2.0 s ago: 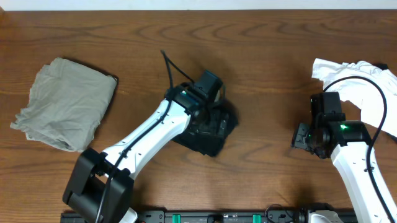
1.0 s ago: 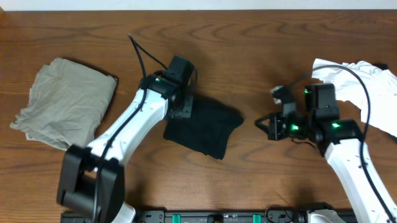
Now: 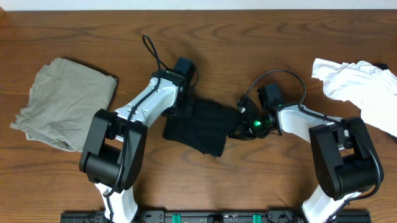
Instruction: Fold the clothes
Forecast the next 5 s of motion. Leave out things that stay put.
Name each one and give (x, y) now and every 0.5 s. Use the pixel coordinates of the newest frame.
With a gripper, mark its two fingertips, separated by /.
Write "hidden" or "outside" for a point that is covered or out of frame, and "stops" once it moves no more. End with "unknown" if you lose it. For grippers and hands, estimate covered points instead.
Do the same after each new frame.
folded black garment: (201, 126) (201, 132) (202, 137) stops
robot's left gripper: (178, 115)/(180, 115) (172, 130)/(173, 130) (178, 155)/(178, 155) (173, 112)/(175, 112) (180, 116)/(180, 116) (179, 125)/(180, 125) (173, 152)/(173, 152) (155, 141)/(175, 142) (158, 129)/(186, 134) (167, 136)/(192, 142) (190, 147)/(191, 147)
robot's right gripper: (230, 136)/(230, 136) (230, 133)/(230, 133) (258, 126)/(258, 126) (258, 137)/(258, 137) (232, 152)/(233, 151) (226, 162)/(228, 161) (225, 144)/(227, 143) (232, 141)/(234, 141) stops

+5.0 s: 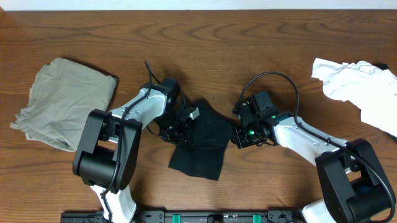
folded black garment: (201, 140) (164, 112) (127, 88) (84, 79) (74, 108) (75, 108) (74, 110) (72, 113) (70, 115) (68, 116) (67, 116)
folded grey-khaki garment: (66, 104) (66, 104) (66, 104) (66, 104) (68, 106) (68, 106) (66, 108) (65, 109) stops
robot's left gripper: (190, 147)/(191, 147) (161, 126)/(162, 126) (117, 87)/(119, 87) (76, 82)/(78, 81) (47, 121)/(72, 98) (51, 119)/(70, 93) (72, 76)/(73, 75) (63, 106)/(63, 106) (62, 112)/(63, 103) (62, 113)/(63, 97) (79, 83)/(92, 69)
robot's right gripper: (233, 141)/(235, 141) (234, 142)/(235, 142) (234, 142)/(235, 142) (234, 142)/(235, 142) (236, 142)/(237, 142) (239, 141)/(240, 141) (240, 143)/(241, 143) (241, 146)/(242, 146) (241, 146)/(242, 146) (240, 147)/(243, 147) (242, 120)/(266, 117)

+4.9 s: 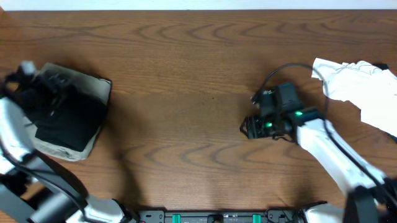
robot's left gripper: (65, 92)/(74, 76) (124, 71)/(152, 68) (125, 94)/(158, 96) (105, 149)/(144, 160) (106, 166)/(144, 176) (107, 171)/(144, 180) stops
robot's right gripper: (242, 128)/(258, 126) (257, 108)/(285, 105) (278, 123)/(309, 121) (290, 144)/(324, 143) (289, 151)/(322, 152) (299, 171)/(332, 170) (300, 142)/(336, 140) (287, 123)/(322, 119) (285, 126)/(318, 123) stops

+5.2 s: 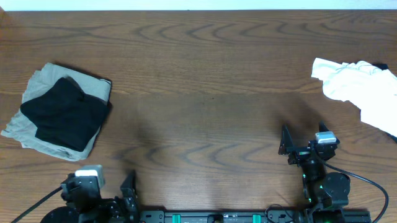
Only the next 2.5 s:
robot's left gripper: (93, 173)/(132, 171) (99, 153)/(135, 151) (106, 129)/(140, 129) (109, 126)/(142, 126) stops

